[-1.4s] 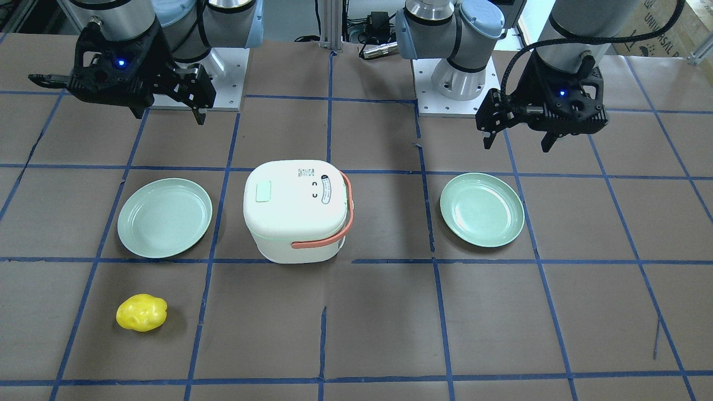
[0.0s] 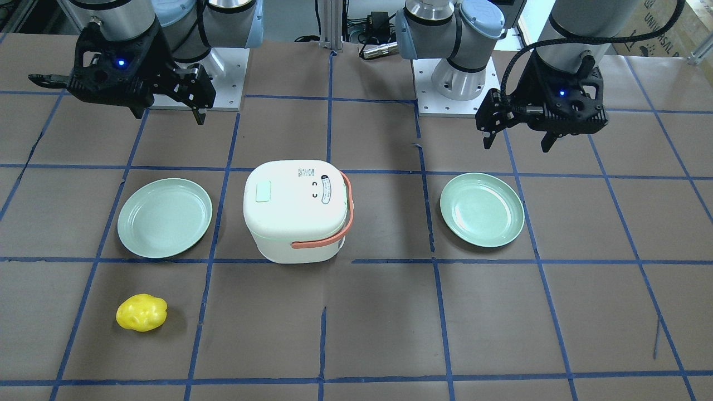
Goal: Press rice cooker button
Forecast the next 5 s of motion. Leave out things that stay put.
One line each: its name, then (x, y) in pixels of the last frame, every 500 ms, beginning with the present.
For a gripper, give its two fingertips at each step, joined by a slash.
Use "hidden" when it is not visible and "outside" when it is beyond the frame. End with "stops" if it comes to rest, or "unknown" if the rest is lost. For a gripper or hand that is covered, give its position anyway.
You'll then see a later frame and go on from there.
robot's right gripper: (198, 121)/(141, 116) (198, 120)/(141, 115) (199, 120)/(142, 115) (194, 123)/(148, 120) (185, 127)/(183, 127) (215, 146)/(215, 146) (259, 181)/(259, 181) (262, 186)/(261, 186) (261, 189)/(261, 189) stops

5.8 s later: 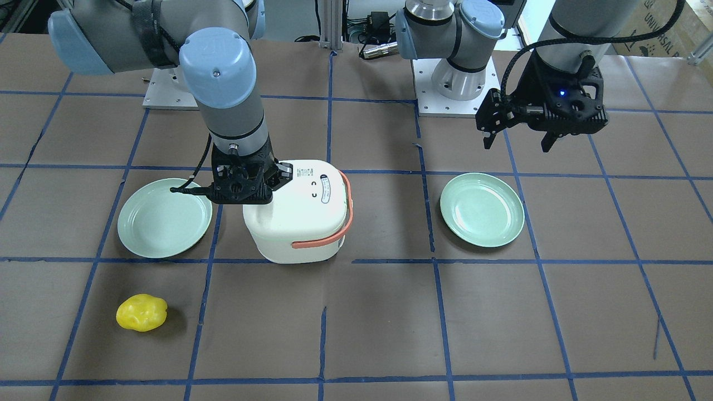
robot's right gripper: (261, 195)/(261, 195) (254, 187)/(253, 187) (214, 155)/(212, 155) (217, 131)/(175, 131) (208, 144)/(151, 141) (198, 146)/(140, 141) stops

